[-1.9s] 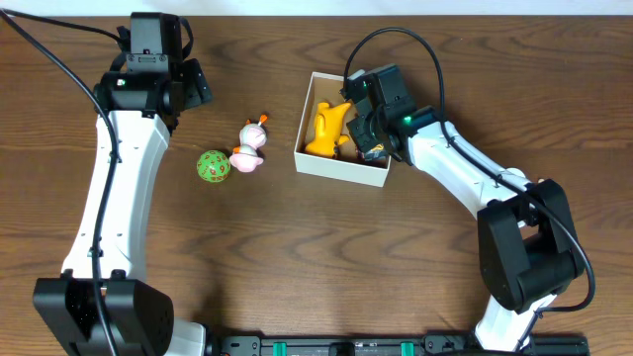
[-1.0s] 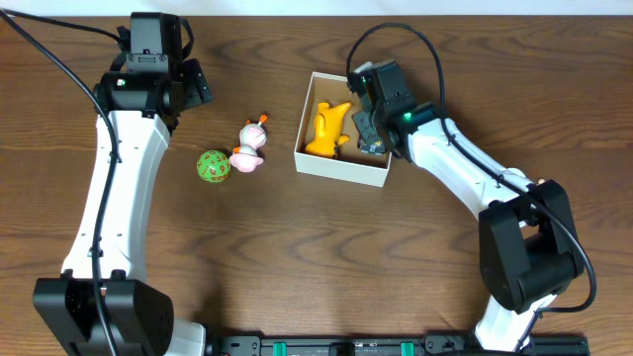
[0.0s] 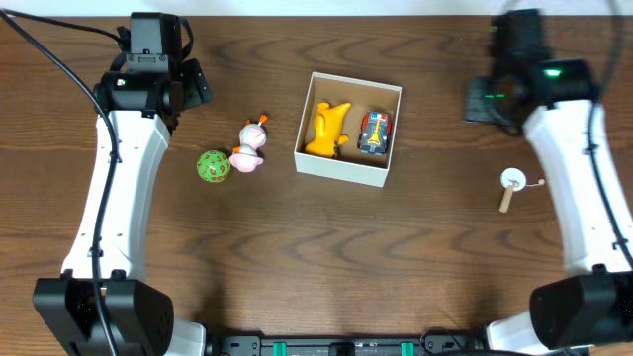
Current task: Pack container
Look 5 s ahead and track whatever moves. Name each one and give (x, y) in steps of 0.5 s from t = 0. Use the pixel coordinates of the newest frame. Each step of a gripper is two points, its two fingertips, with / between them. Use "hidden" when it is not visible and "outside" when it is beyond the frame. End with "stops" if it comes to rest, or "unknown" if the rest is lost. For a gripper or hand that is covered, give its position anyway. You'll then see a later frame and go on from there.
white rattle drum with wooden handle: (511, 186) (511, 186) (511, 186) (511, 186) (511, 186) hidden (456, 87) (375, 95) (340, 133) (341, 140) (346, 150)
robot's right gripper: (475, 108)/(504, 113) (501, 163)/(527, 177) (507, 184)/(530, 196) (503, 190)/(523, 202) (500, 193)/(517, 202) (509, 198)/(512, 200) (479, 156)/(483, 156) (383, 115)/(387, 112) (355, 145)/(356, 141) (355, 150)/(357, 147) (353, 158)/(361, 140)

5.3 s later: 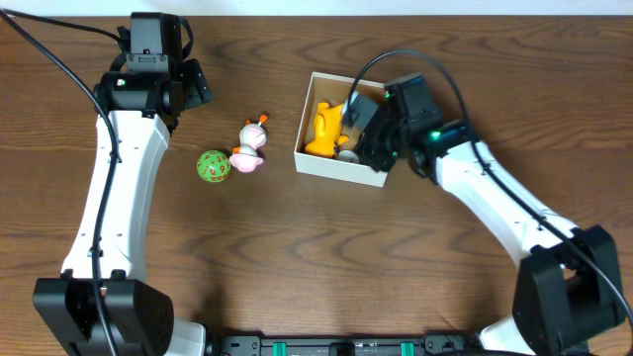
pink and white duck figure: (249, 146) (249, 146) (249, 146) (249, 146) (249, 146) (248, 142) (243, 131) (282, 125) (321, 120) (360, 115) (351, 135)
robot's left gripper: (134, 100)/(187, 84) (134, 100)/(187, 84) (134, 100)/(187, 84) (160, 109)/(212, 97) (221, 132)/(258, 138) (241, 154)/(250, 156) (241, 132)/(243, 132) (296, 97)/(297, 97) (356, 116)/(357, 117) (349, 116)/(360, 120) (339, 111)/(367, 123)
robot's right gripper: (355, 146)/(372, 124) (458, 103)/(510, 98) (467, 102)/(520, 100) stops

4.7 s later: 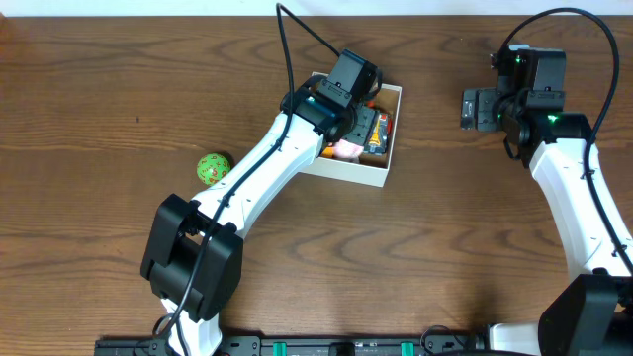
green patterned ball: (213, 169) (213, 169) hidden (217, 170) (220, 172) (221, 174) (239, 136) (296, 117) (330, 128) hidden hidden
robot's left gripper: (339, 111)/(370, 124) (339, 129)/(348, 133) (282, 132)/(286, 133) (181, 141)/(209, 135) (190, 171)/(224, 161) (216, 173)/(221, 171) (222, 140)/(226, 138) (308, 118)/(312, 119) (326, 128)/(330, 129) (317, 124)/(331, 129) (304, 123)/(341, 137)

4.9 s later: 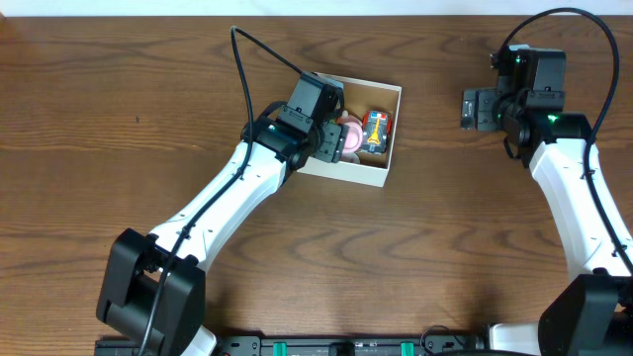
white cardboard box: (348, 129) (348, 129) (348, 129) (348, 129) (348, 129) (348, 129) (348, 129) (348, 129) (348, 129) (340, 135) (334, 138)
grey and red toy car: (375, 133) (375, 133) (375, 133) (375, 133) (375, 133) (375, 132) (376, 131) (376, 131) (376, 131) (368, 132) (362, 136)
pink and white duck figure: (347, 133) (347, 133) (347, 134) (347, 135) (347, 136) (346, 136) (348, 136) (348, 137) (348, 137) (344, 139) (339, 144)
robot's left gripper: (305, 123)/(340, 136) (308, 124)/(337, 136) (322, 130)/(323, 130) (318, 129)/(319, 129) (324, 131)/(325, 131) (323, 128)/(324, 128) (317, 122)/(318, 123) (318, 134)/(318, 134) (319, 132)/(320, 132) (303, 136)/(338, 152) (294, 137)/(335, 154)

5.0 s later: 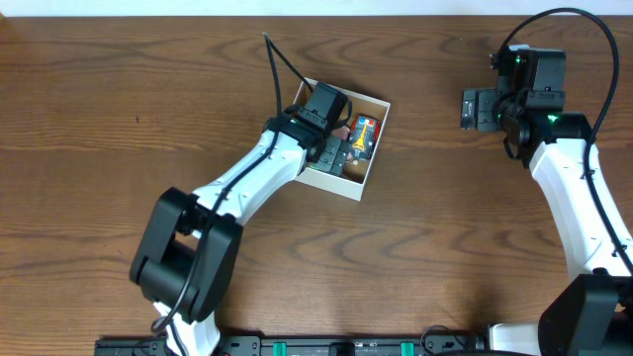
green patterned ball: (318, 153) (318, 155) hidden hidden hidden hidden hidden (335, 106) (341, 110) stops
robot's left gripper: (294, 137)/(335, 154) (296, 121)/(340, 139) (314, 142)/(318, 145) (293, 139)/(335, 157) (305, 147)/(327, 156) (317, 144)/(321, 145) (324, 113)/(327, 114) (333, 99)/(337, 101) (317, 99)/(360, 116) (335, 101)/(345, 104) (343, 97)/(344, 97)

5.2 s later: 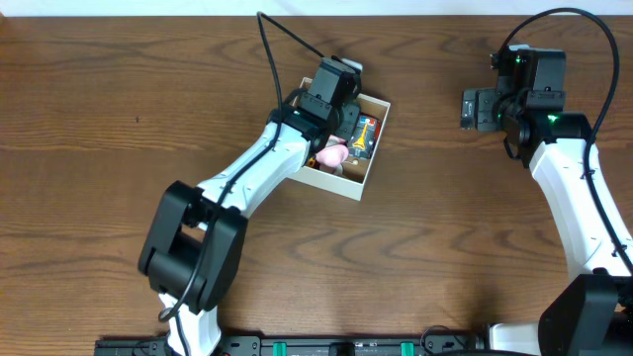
white cardboard box: (334, 138) (338, 133) (338, 133) (338, 133) (340, 133) (345, 130) stops
grey and red toy car: (362, 136) (368, 132) (368, 132) (368, 132) (369, 131) (375, 130) stops
white rattle drum with wooden handle: (332, 166) (336, 161) (336, 161) (336, 161) (337, 161) (342, 158) stops
pink and white duck figure: (333, 149) (337, 143) (337, 143) (337, 143) (339, 143) (344, 142) (344, 142) (345, 140) stops
green patterned ball: (344, 111) (348, 110) (350, 107) (350, 107) (352, 106) (357, 104) (357, 104) hidden hidden hidden hidden
yellow rubber toy: (309, 138) (313, 132) (313, 132) (313, 132) (313, 132) hidden hidden hidden (320, 124) stops
robot's left gripper: (342, 106)/(343, 106) (338, 113)/(339, 114) (336, 107)/(337, 107) (343, 88)/(344, 88) (343, 102)/(344, 102) (338, 123)/(339, 123) (334, 111)/(335, 111) (361, 85)/(362, 85) (359, 106)/(359, 106) (358, 108)/(359, 108) (353, 83)/(359, 86)

